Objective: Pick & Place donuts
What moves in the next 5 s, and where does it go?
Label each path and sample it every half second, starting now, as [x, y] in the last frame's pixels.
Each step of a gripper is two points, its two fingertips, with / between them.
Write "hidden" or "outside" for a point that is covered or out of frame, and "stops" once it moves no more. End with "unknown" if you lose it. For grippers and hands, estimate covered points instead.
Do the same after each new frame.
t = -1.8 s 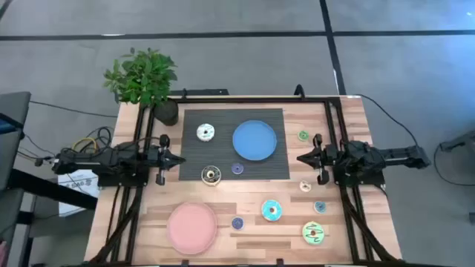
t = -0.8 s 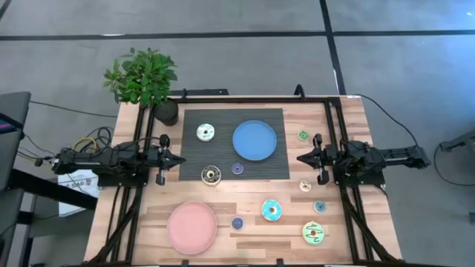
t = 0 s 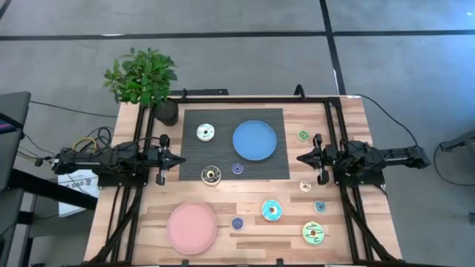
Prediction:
robot's left gripper: [186, 161]/[186, 161] [186, 159]/[186, 159] [185, 159]/[185, 159] [208, 153]/[208, 153] [246, 141]/[246, 141] [232, 143]/[236, 148] [211, 138]/[220, 150] [206, 134]/[213, 145] [205, 133]/[211, 143] [207, 134]/[211, 141] [207, 136]/[209, 139]

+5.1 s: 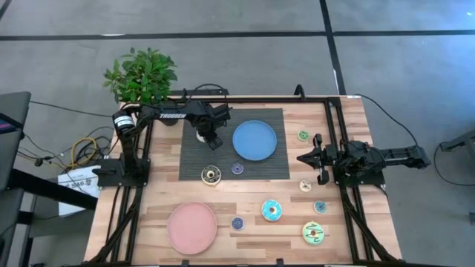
white donut with green drizzle: [205, 133] [203, 159] hidden hidden hidden hidden hidden hidden [180, 225] stops
robot's left gripper: [207, 136]/[209, 139] [206, 151]/[208, 154] [191, 201]/[194, 204] [181, 221]/[182, 225] [182, 227]/[183, 231] [179, 226]/[181, 235] [183, 224]/[186, 235] [214, 186]/[217, 198] [246, 154]/[250, 164] [237, 155]/[239, 165] [203, 152]/[205, 161]
robot's right gripper: [296, 159]/[296, 159] [296, 159]/[296, 159] [296, 159]/[296, 159] [296, 159]/[296, 159] [296, 159]/[296, 159] [296, 159]/[296, 159] [296, 159]/[296, 159] [296, 159]/[296, 159] [296, 159]/[296, 159] [299, 151]/[299, 151] [297, 130]/[297, 130]

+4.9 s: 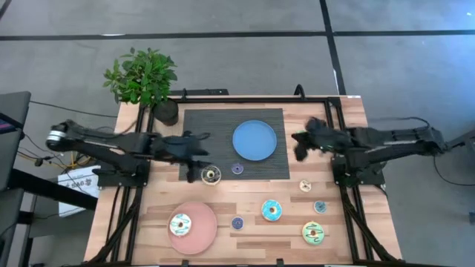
small green donut: [303, 136] [303, 136] [303, 136] [303, 136] [303, 136] [300, 137] [282, 133] [263, 130] [252, 129] stops
robot's left gripper: [210, 154]/[212, 163] [189, 148]/[191, 156] [189, 146]/[191, 154] stops
robot's right gripper: [292, 134]/[292, 134] [301, 132]/[308, 130] [299, 135]/[313, 134] [296, 138]/[309, 136] [298, 136]/[307, 135] [299, 137]/[306, 136] [261, 116]/[267, 114] [247, 127]/[252, 123] [247, 129]/[254, 124] [249, 130]/[258, 124] [263, 134]/[271, 127]

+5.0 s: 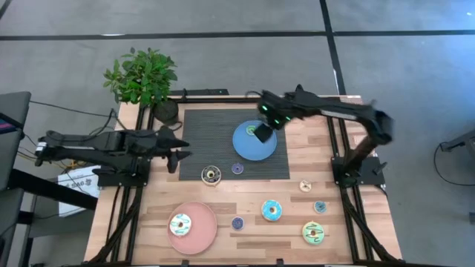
robot's left gripper: [190, 144]/[193, 152] [207, 162]/[207, 171] [221, 176]/[221, 185] [211, 175]/[213, 184] [211, 175]/[213, 184] [213, 177]/[214, 183] [216, 182]/[218, 186] [203, 214]/[205, 218] [194, 217]/[197, 221] [193, 217]/[198, 224] [191, 211]/[197, 220]
robot's right gripper: [263, 134]/[271, 127] [293, 161]/[300, 154] [306, 165]/[313, 157] [306, 169]/[313, 161] [304, 168]/[311, 160] stops

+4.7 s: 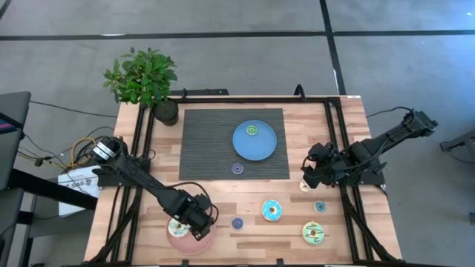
robot's left gripper: [191, 217]/[197, 225] [194, 197]/[201, 207] [228, 175]/[228, 175] [201, 169]/[201, 169] [185, 166]/[185, 166] [183, 169]/[183, 169] stops
robot's right gripper: [302, 168]/[308, 159] [300, 168]/[307, 159] [281, 168]/[288, 160] [245, 170]/[252, 162] [224, 175]/[236, 170] [230, 173]/[246, 170] [230, 170]/[246, 167] [229, 169]/[244, 165] [230, 170]/[244, 167] stops

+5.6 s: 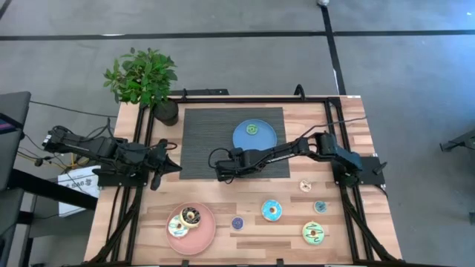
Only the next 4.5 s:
robot's right gripper: [230, 171]/[241, 169] [232, 171]/[239, 170] [232, 172]/[239, 170] [228, 174]/[239, 171] [227, 167]/[240, 165] [227, 166]/[240, 163] [227, 166]/[240, 163] [230, 167]/[239, 165] [230, 162]/[236, 160] [262, 137]/[268, 134]

